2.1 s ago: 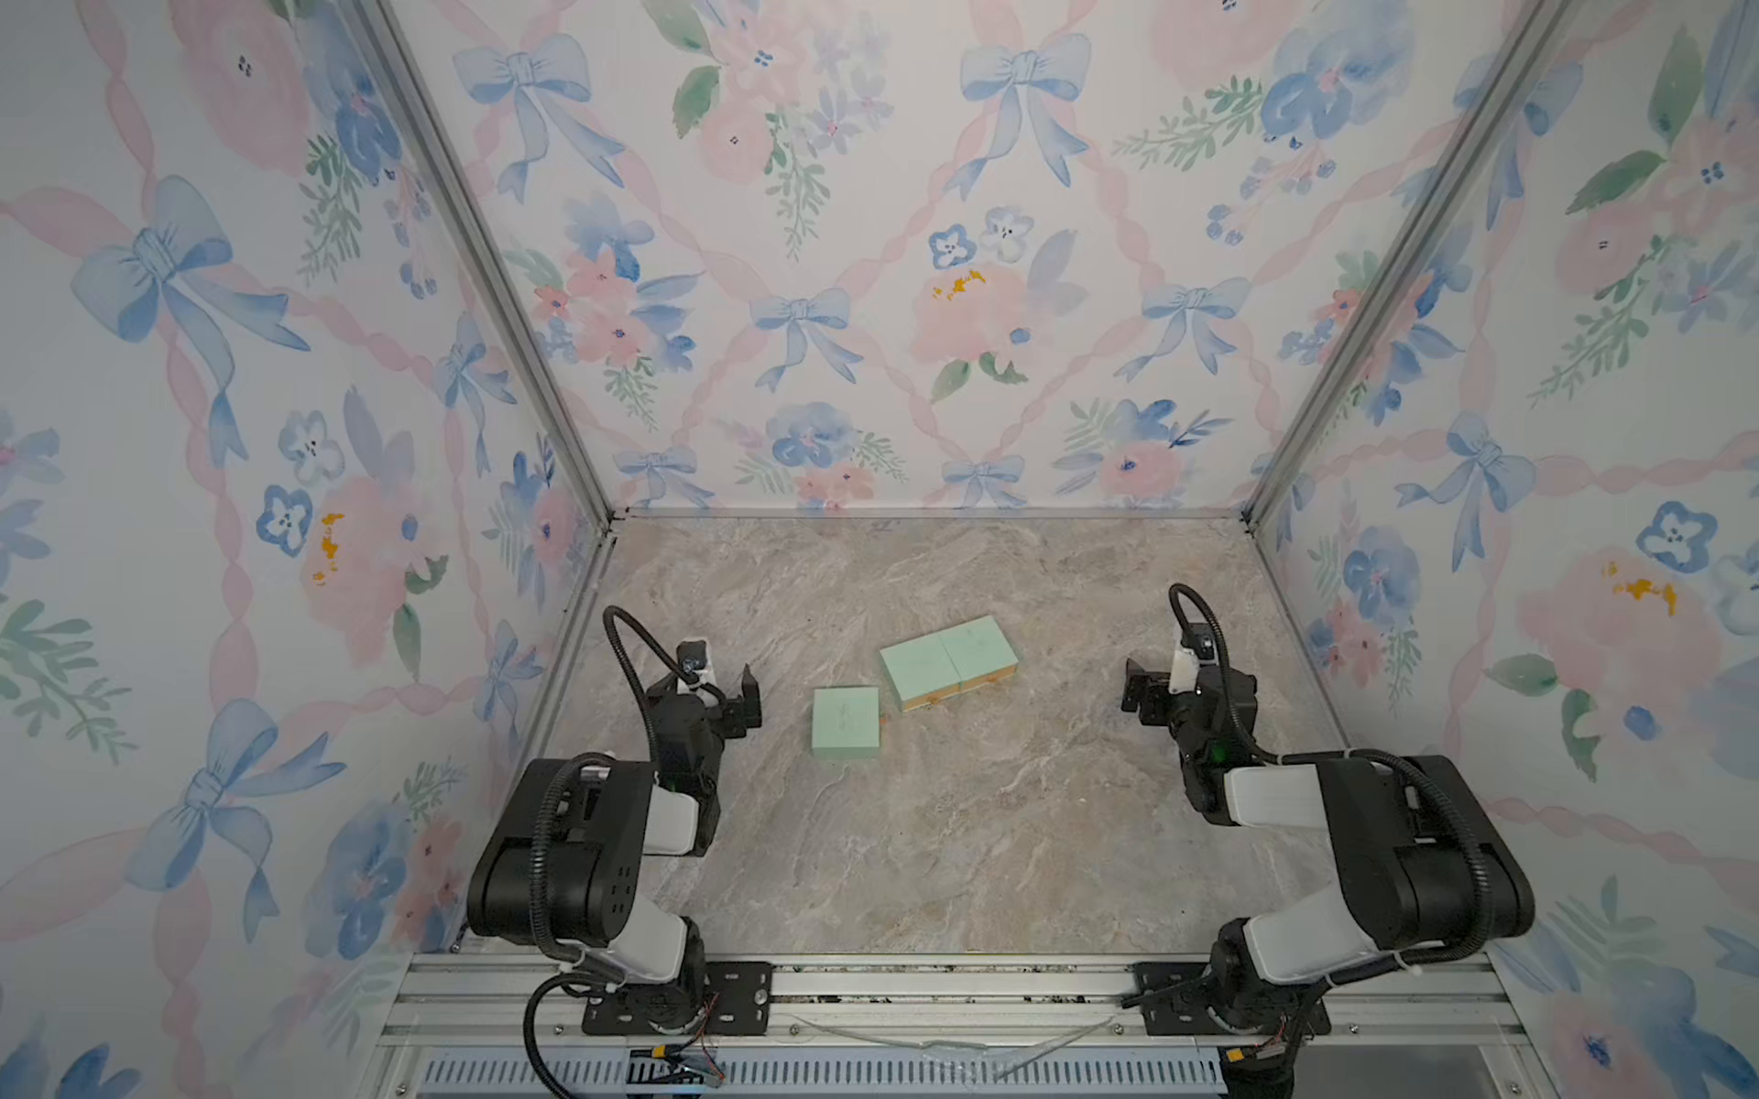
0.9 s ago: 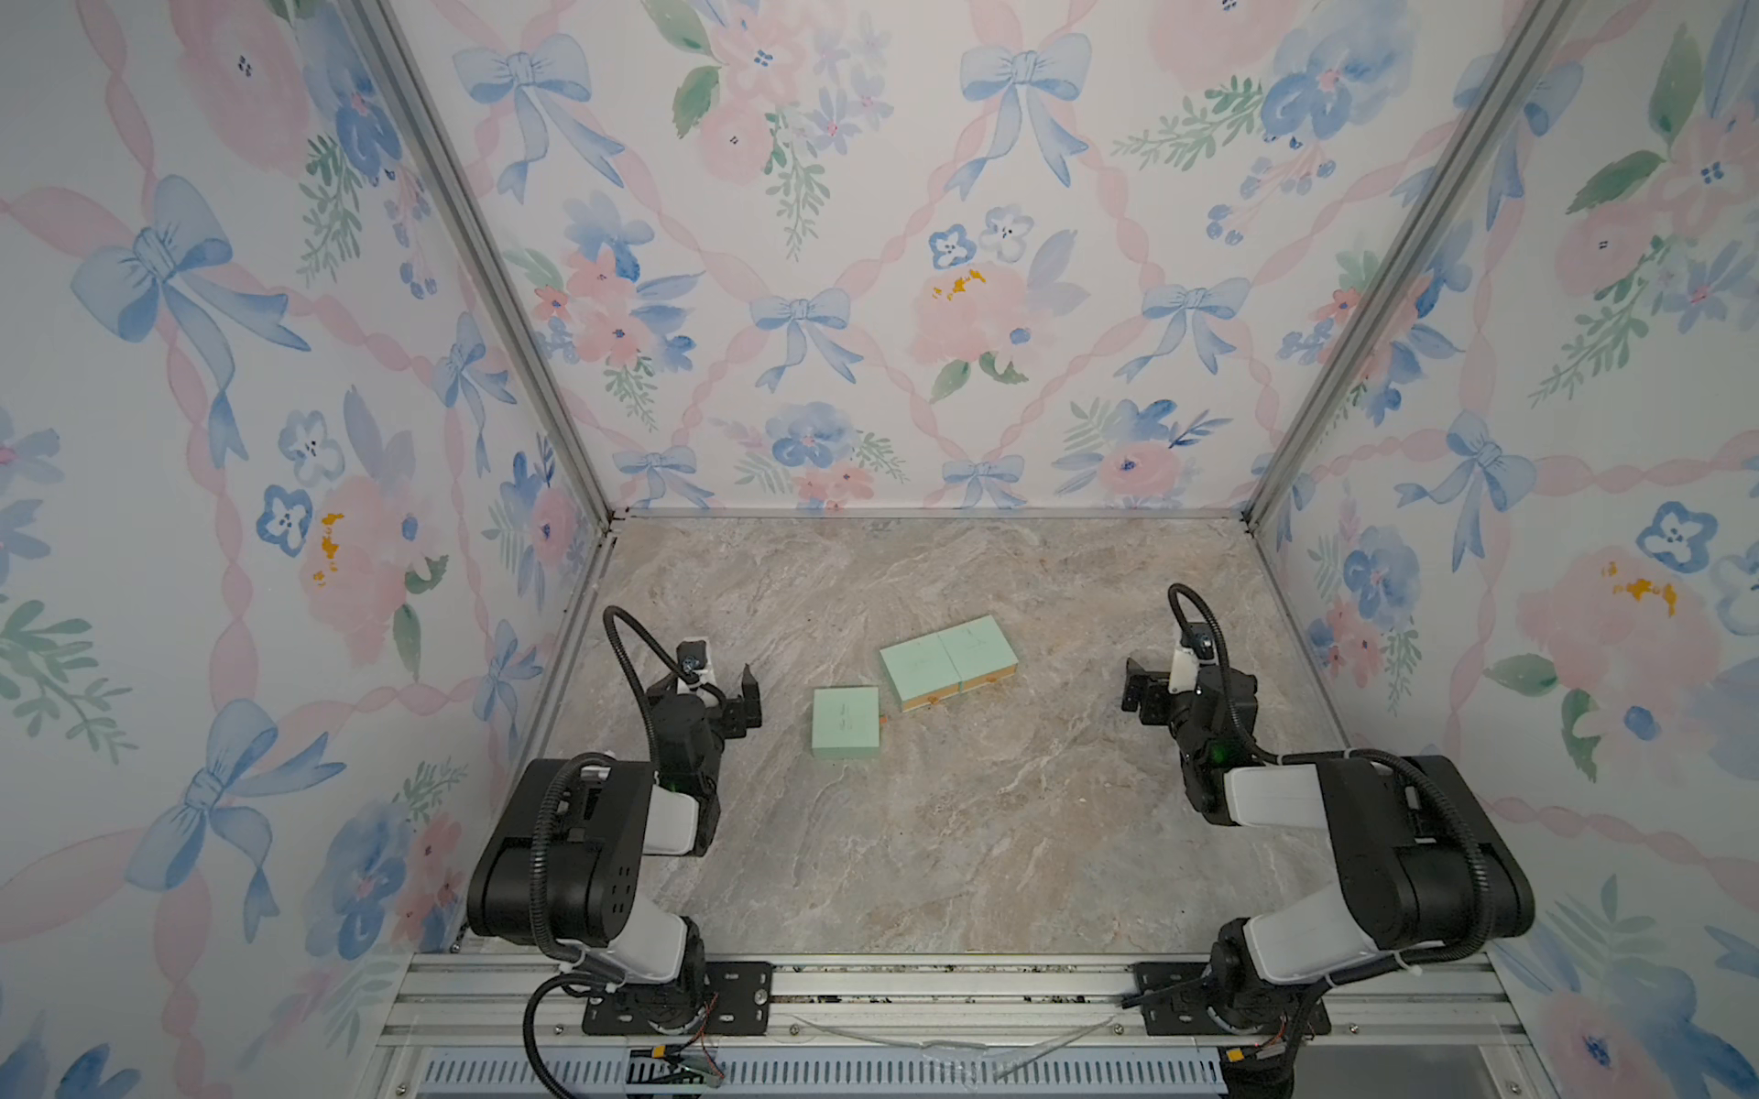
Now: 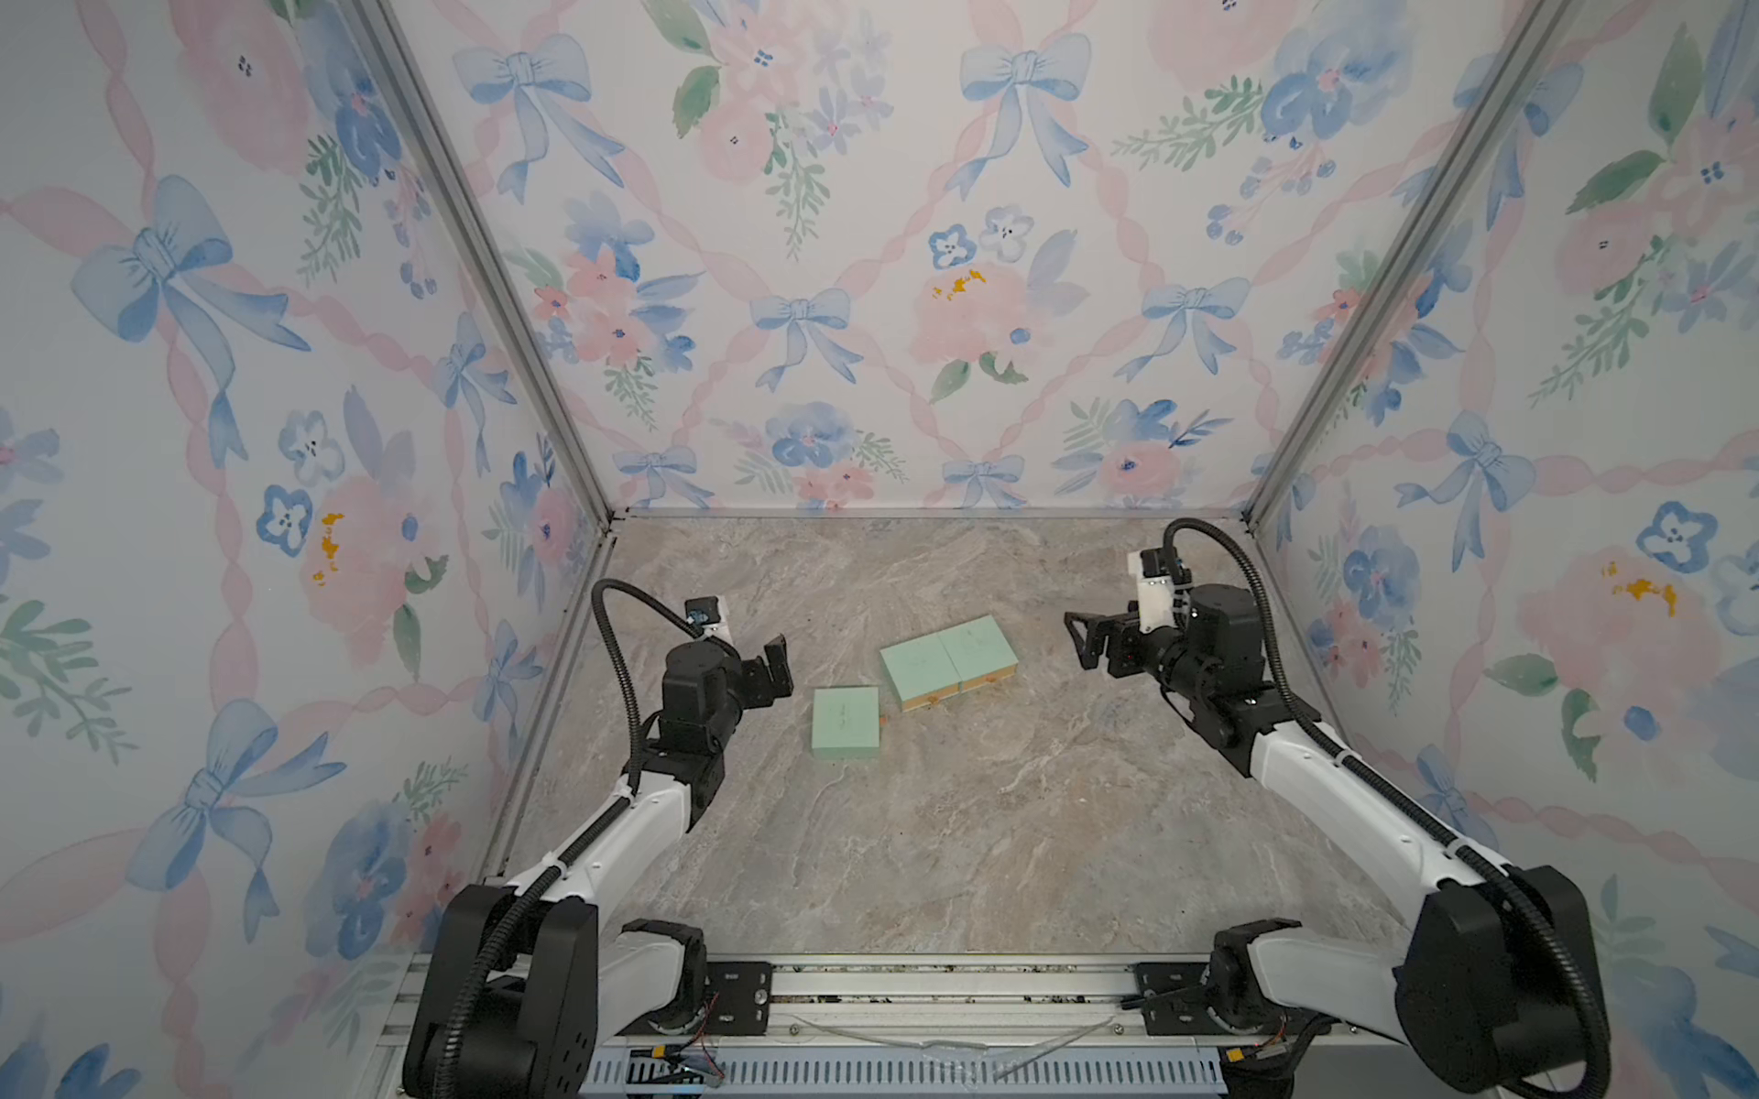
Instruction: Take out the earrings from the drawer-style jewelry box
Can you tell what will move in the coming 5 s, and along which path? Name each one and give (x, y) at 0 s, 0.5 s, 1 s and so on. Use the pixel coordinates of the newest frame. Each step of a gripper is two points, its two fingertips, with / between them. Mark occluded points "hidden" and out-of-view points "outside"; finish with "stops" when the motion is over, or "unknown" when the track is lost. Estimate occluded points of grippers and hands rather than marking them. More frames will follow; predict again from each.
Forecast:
small mint-green drawer-style jewelry box: (847, 723) (847, 723) (847, 723) (847, 723) (847, 723) (847, 723) (853, 727) (861, 732) (863, 742) (861, 756) (858, 768)
left gripper: (783, 637)/(731, 640) (808, 684)/(783, 676) (819, 714)/(800, 692) (826, 721)/(807, 704) (834, 720)/(819, 704) (840, 709)/(826, 695) (851, 708)/(836, 693) (863, 711)/(847, 695) (860, 728)/(847, 712) (858, 737)/(844, 721) (853, 746)/(840, 729)
right gripper: (1066, 615)/(1113, 613) (932, 714)/(959, 690) (890, 734)/(913, 709) (890, 729)/(908, 709) (895, 721)/(909, 704) (896, 722)/(910, 706) (897, 724)/(911, 707) (898, 725)/(912, 709) (899, 725)/(913, 709) (894, 753)/(906, 736) (891, 764)/(904, 748)

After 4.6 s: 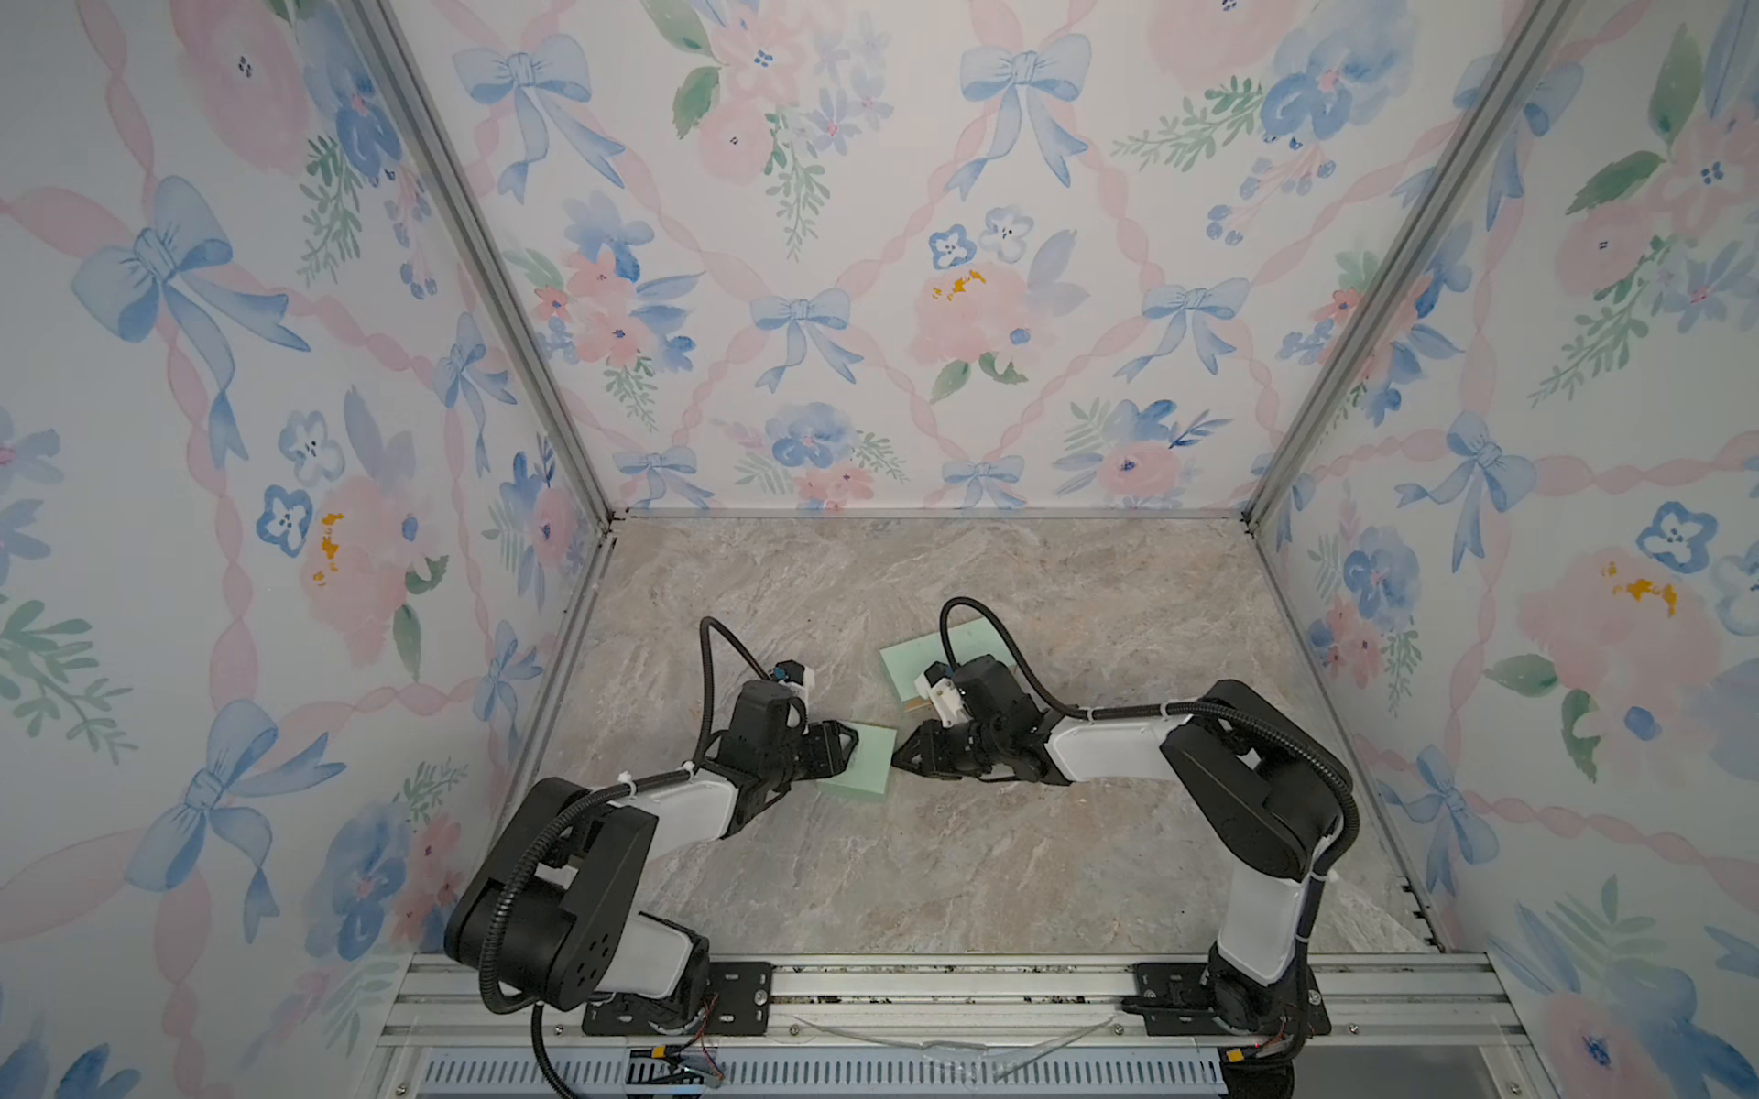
left gripper: (858, 739)/(844, 723) (852, 749)/(838, 731) (846, 758)/(833, 738) (844, 746)/(831, 729) (846, 750)/(833, 732) (851, 760)/(837, 741) (854, 775)/(843, 756) stops

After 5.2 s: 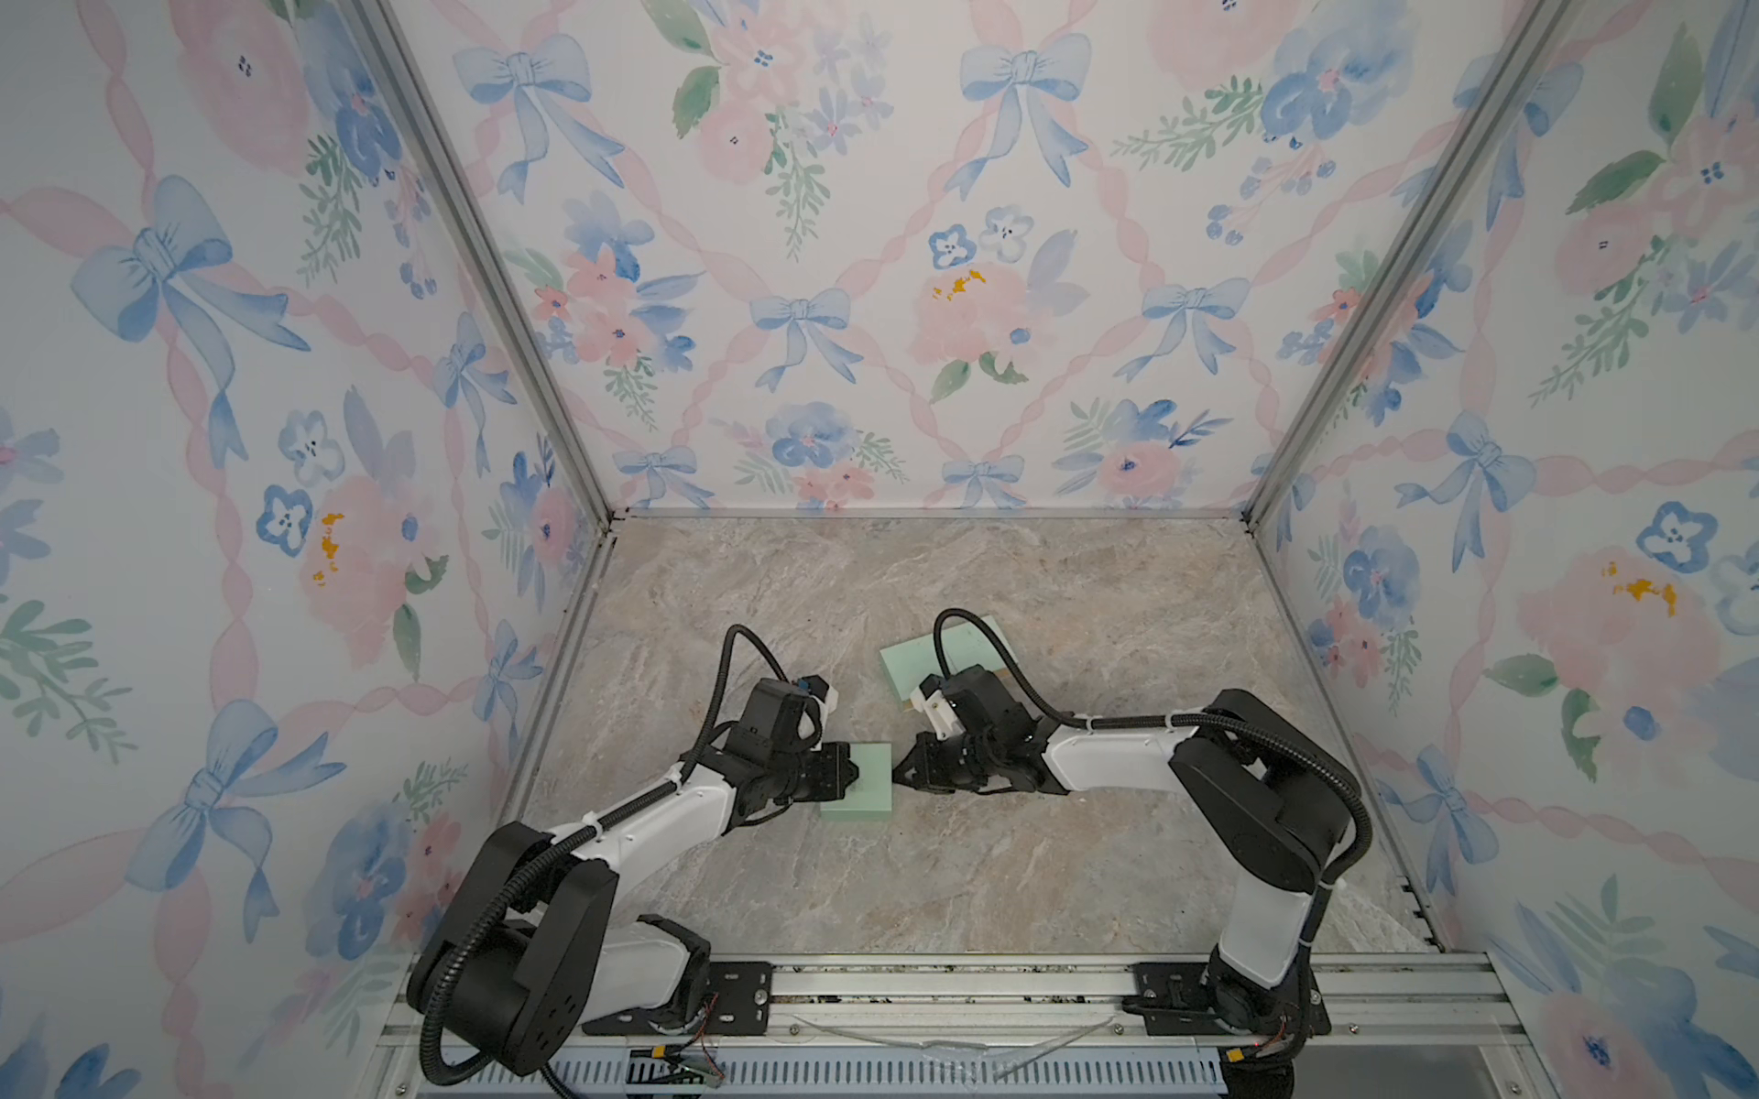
small mint-green drawer-style jewelry box: (858, 780) (862, 780) (869, 780) (877, 780) (879, 780) (882, 780) stops
right gripper: (893, 778)/(893, 772) (902, 778)/(902, 772) (914, 778)/(914, 772) (924, 778)/(924, 772) (926, 778)/(926, 772) (929, 780)/(929, 775) (951, 780)/(951, 775) (956, 780)/(956, 775) (956, 783)/(956, 772) (961, 778)/(961, 765) (938, 775)/(933, 762)

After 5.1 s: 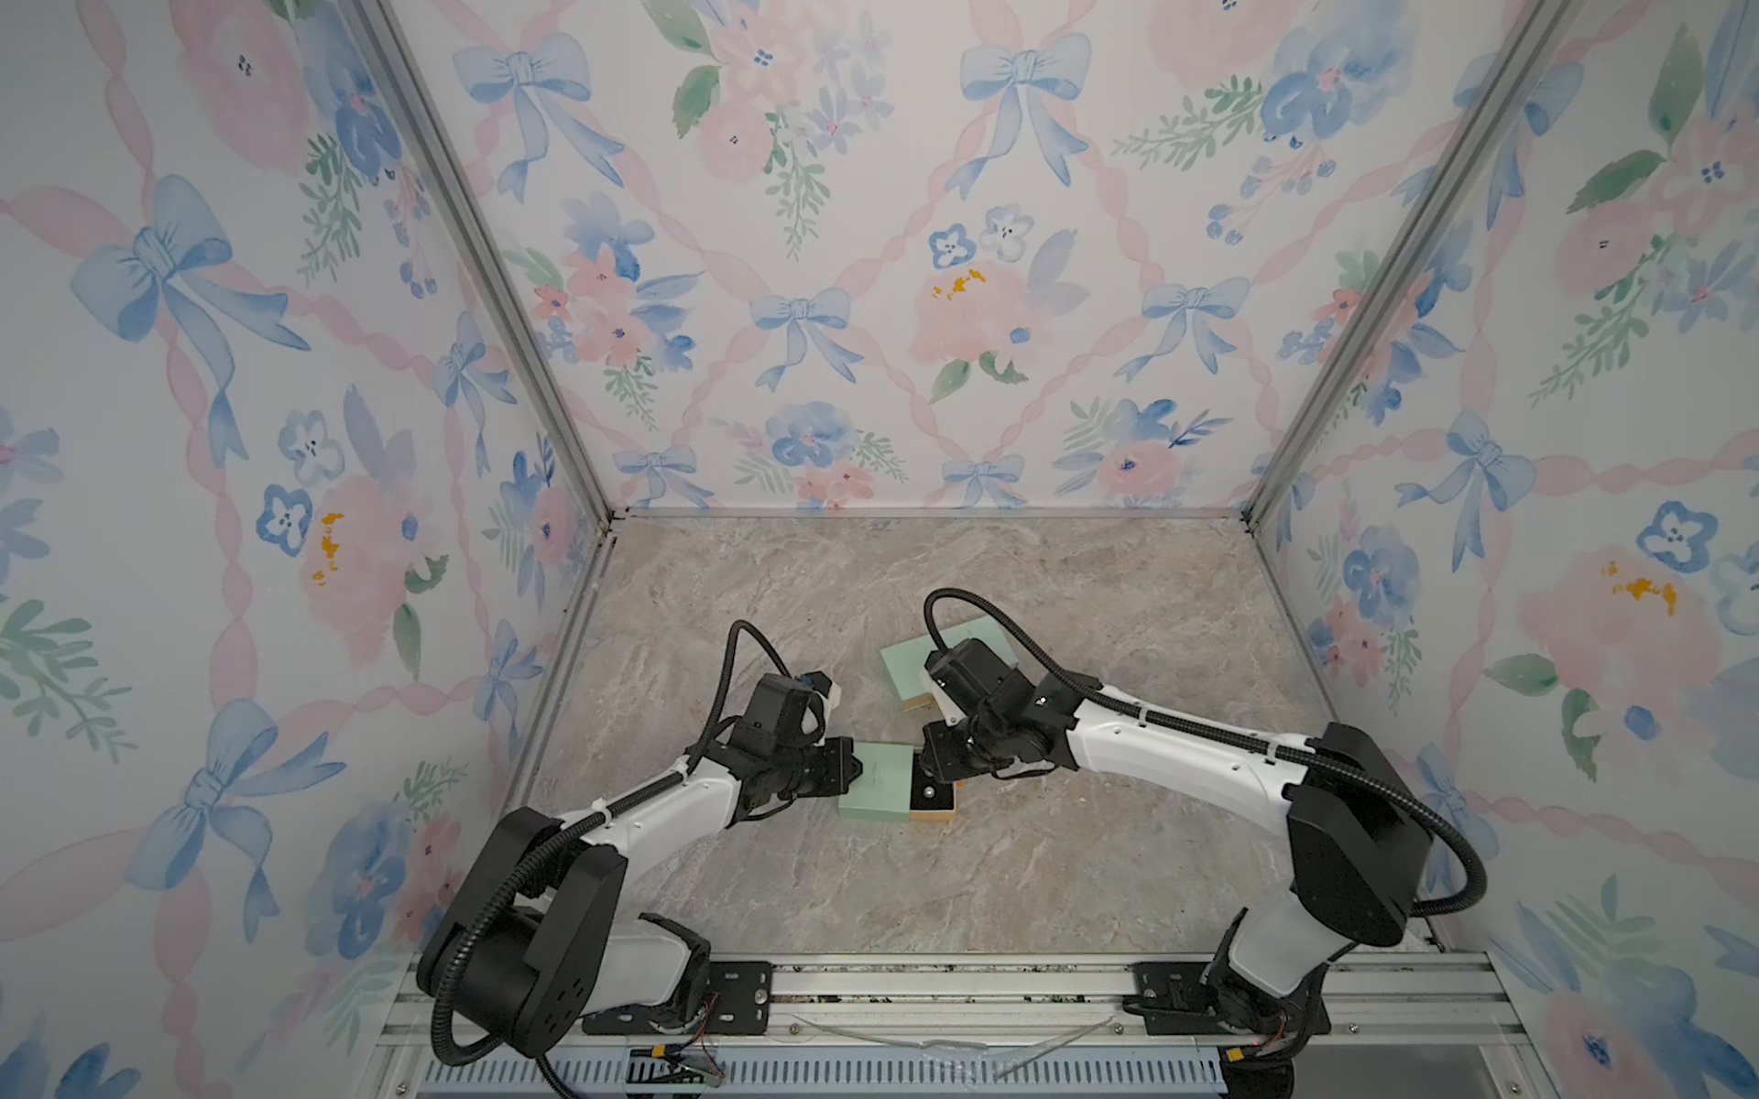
small white earring: (929, 794) (929, 794) hidden hidden hidden hidden (929, 791) (949, 783) (973, 774) (998, 764) (992, 772)
right gripper: (932, 775)/(926, 761) (926, 800)/(921, 786) (926, 800)/(922, 786) (926, 799)/(923, 787) (927, 796)/(924, 789) (928, 795)/(925, 789) (929, 794)/(926, 789) (949, 785)/(947, 780) (973, 775)/(974, 769) (998, 764)/(1000, 758) (992, 769)/(995, 764)

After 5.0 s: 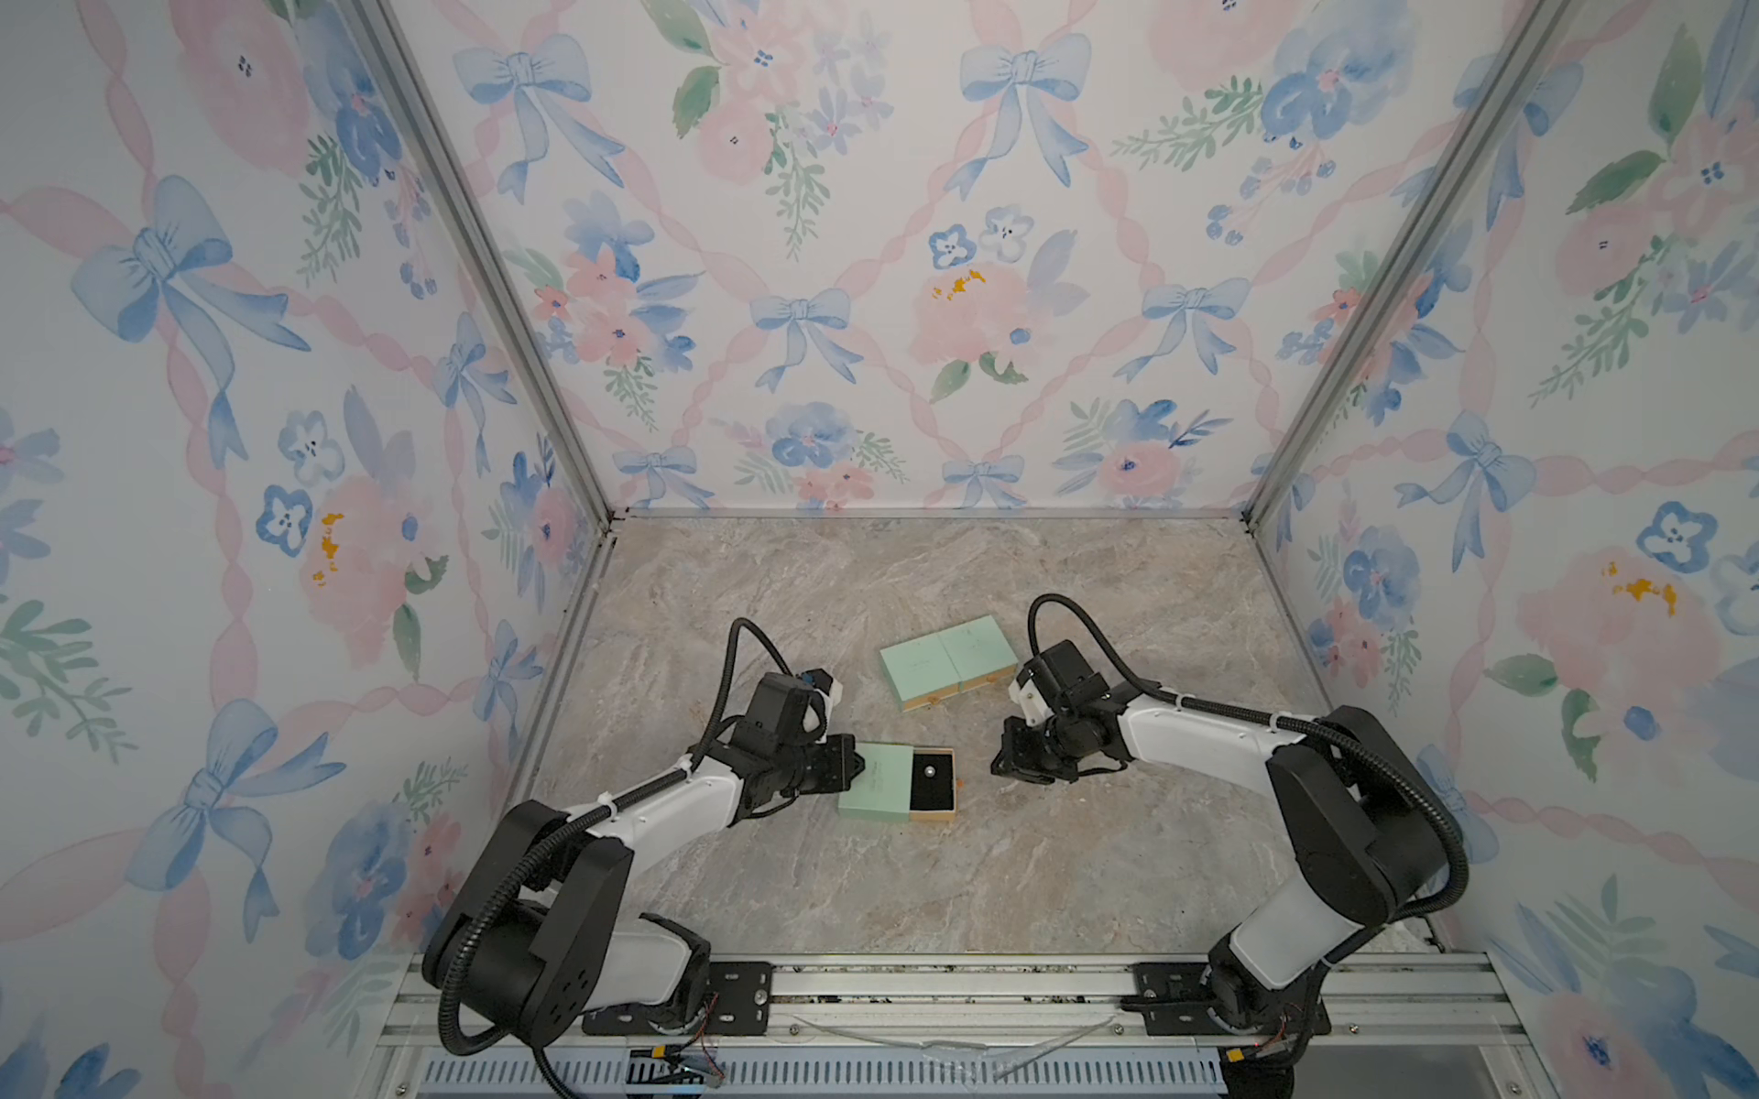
right gripper: (992, 769)/(995, 764) (987, 769)/(989, 761) (981, 772)/(984, 758) (976, 756)/(979, 745) (932, 778)/(926, 764) stops

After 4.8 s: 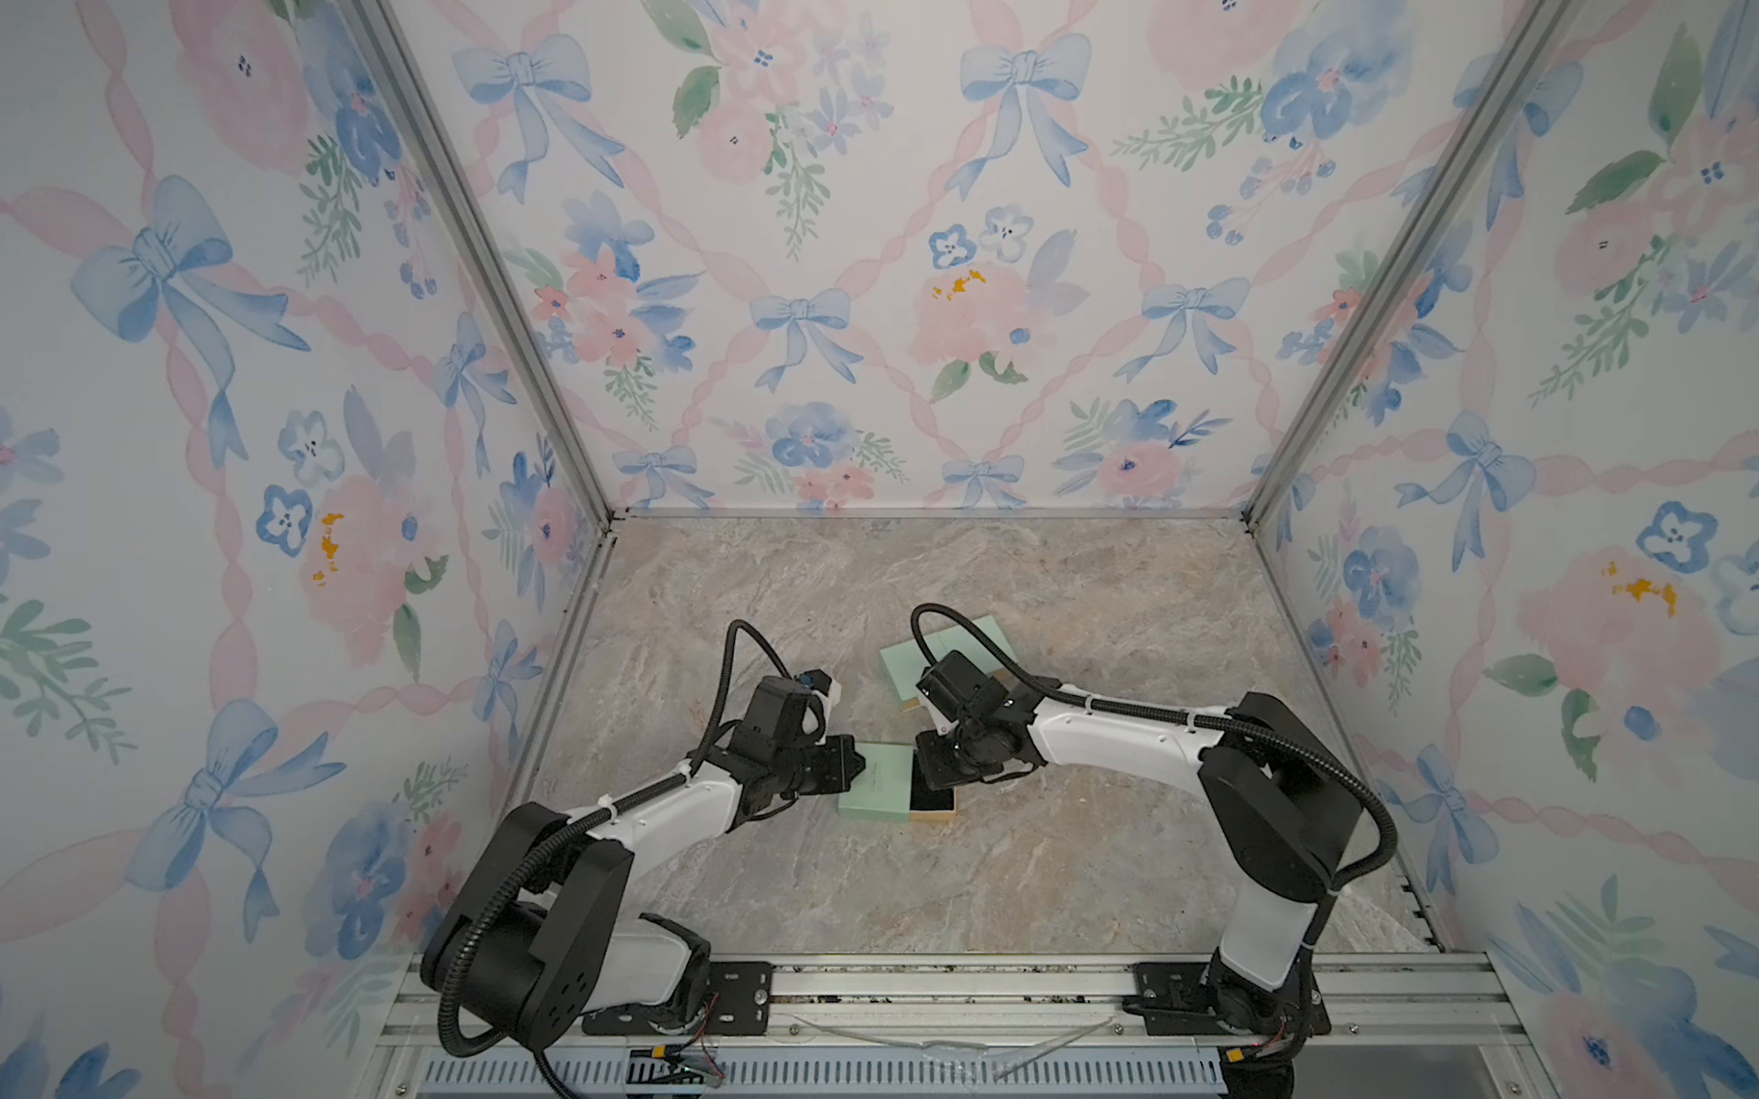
right gripper: (926, 772)/(926, 767) (932, 767)/(932, 761) (945, 761)/(945, 756) (988, 761)/(988, 756) (1004, 768)/(1006, 763) (997, 776)/(1002, 768) (992, 775)/(998, 761) (972, 764)/(975, 752) (947, 763)/(949, 751) stops

